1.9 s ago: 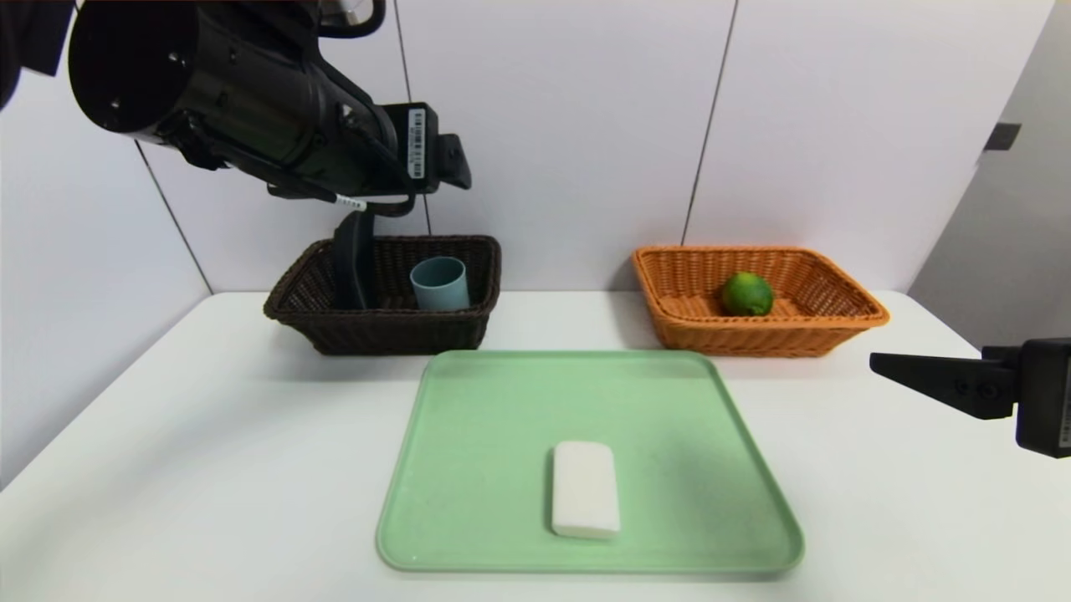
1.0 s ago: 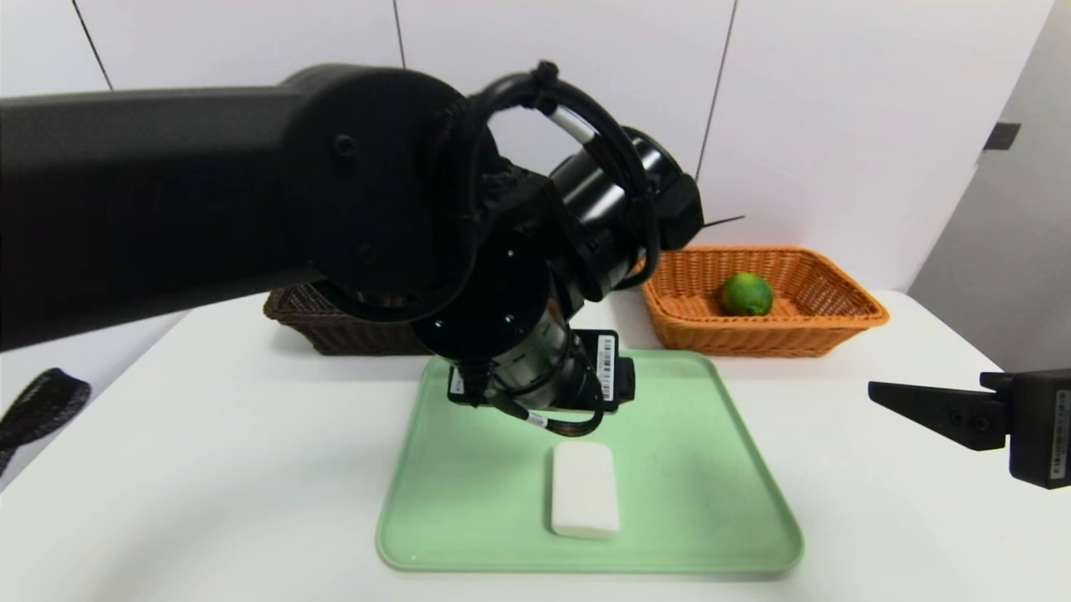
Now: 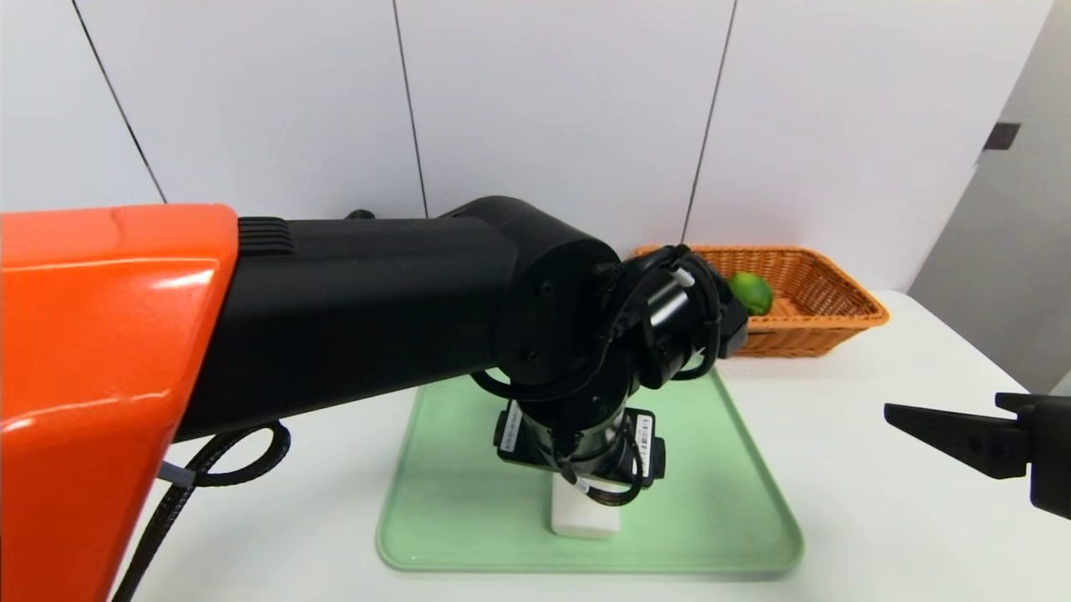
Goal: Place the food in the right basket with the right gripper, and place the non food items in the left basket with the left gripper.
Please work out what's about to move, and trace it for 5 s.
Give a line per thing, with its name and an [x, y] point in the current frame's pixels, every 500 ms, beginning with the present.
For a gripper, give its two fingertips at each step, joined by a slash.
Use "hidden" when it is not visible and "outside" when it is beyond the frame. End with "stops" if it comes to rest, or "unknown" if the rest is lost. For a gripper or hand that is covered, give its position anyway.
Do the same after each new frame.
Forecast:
white soap bar: [584, 488] [584, 488] [584, 488] [584, 488] [584, 488] [582, 489] [580, 490] [578, 491] [575, 478] [569, 451] [514, 360]
robot's left gripper: [530, 446]/[632, 465] [542, 465]/[642, 485] [536, 462]/[629, 480] [533, 462]/[624, 479] [534, 464]/[626, 482] [535, 464]/[626, 482] [539, 467]/[620, 483] [554, 471]/[605, 481] [552, 465]/[604, 475] [549, 428]/[605, 437] [497, 338]/[555, 340]
robot's right gripper: [893, 414]/[999, 402] [904, 420]/[1010, 406] [907, 427]/[1013, 412] [907, 430]/[1013, 415] [913, 436]/[1018, 420] [914, 437]/[1020, 421] [915, 437]/[1020, 421] [914, 438]/[1020, 421] [911, 444]/[1014, 426] stops

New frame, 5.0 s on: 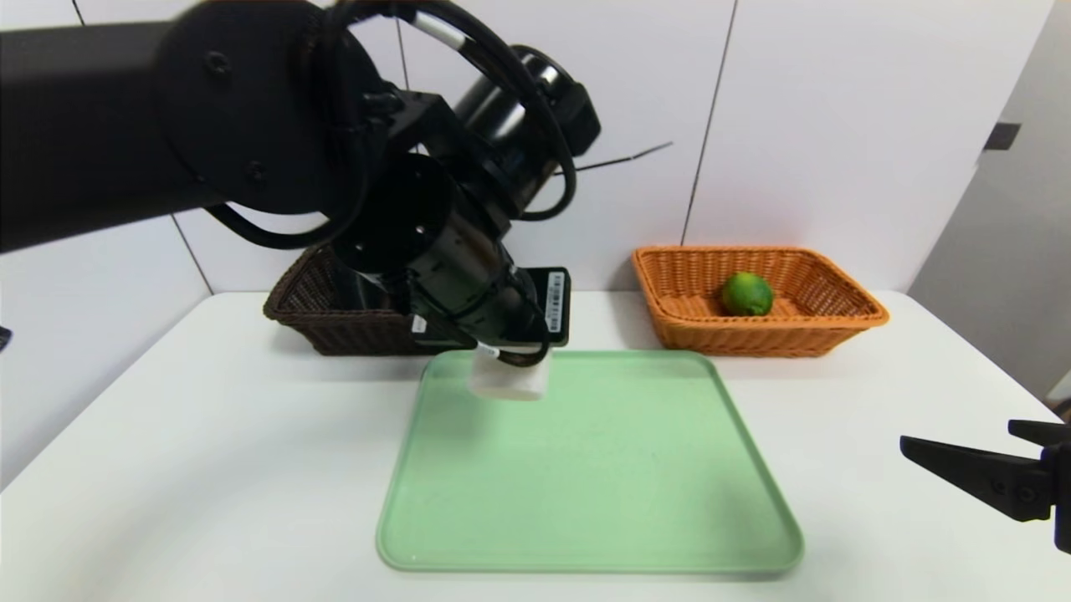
white soap bar: [514, 360] [434, 275] [400, 258] [372, 248] [372, 263] [377, 270] [382, 277] [388, 284] [401, 302] stops
robot's left gripper: [497, 338]/[555, 340] [418, 254]/[472, 246] [368, 212]/[413, 200] [353, 230]/[393, 222] [357, 243]/[396, 239] [370, 254]/[408, 251] [374, 262]/[411, 260] [376, 263]/[413, 261] [368, 263]/[422, 261] [358, 238]/[424, 235] [270, 144]/[366, 148]
robot's right gripper: [908, 447]/[1012, 429] [908, 452]/[1012, 433] [908, 456]/[1012, 437] [909, 455]/[1013, 436] [909, 458]/[1013, 439] [907, 456]/[1011, 437] [901, 453]/[1006, 434] [900, 453]/[1004, 434] [903, 454]/[1007, 434] [915, 457]/[1020, 437] [931, 434]/[1036, 407]

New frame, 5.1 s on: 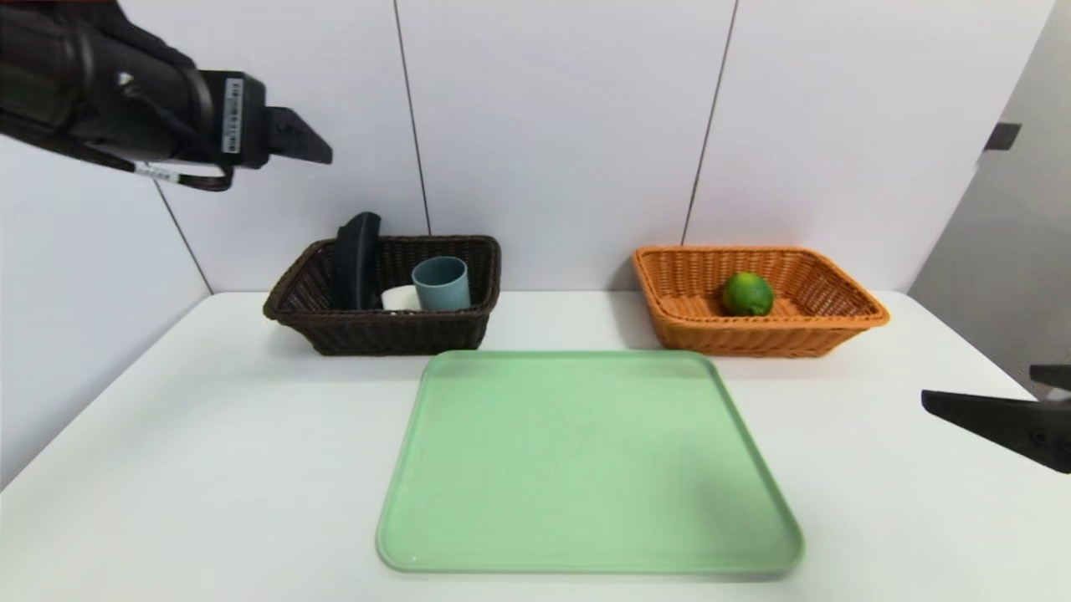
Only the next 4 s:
robot's left gripper: [229, 145]/[333, 151] outside/[129, 219] outside outside outside outside outside outside outside
robot's right gripper: [931, 408]/[1035, 381] [879, 387]/[932, 350] [969, 358]/[1065, 334] outside outside outside outside outside outside

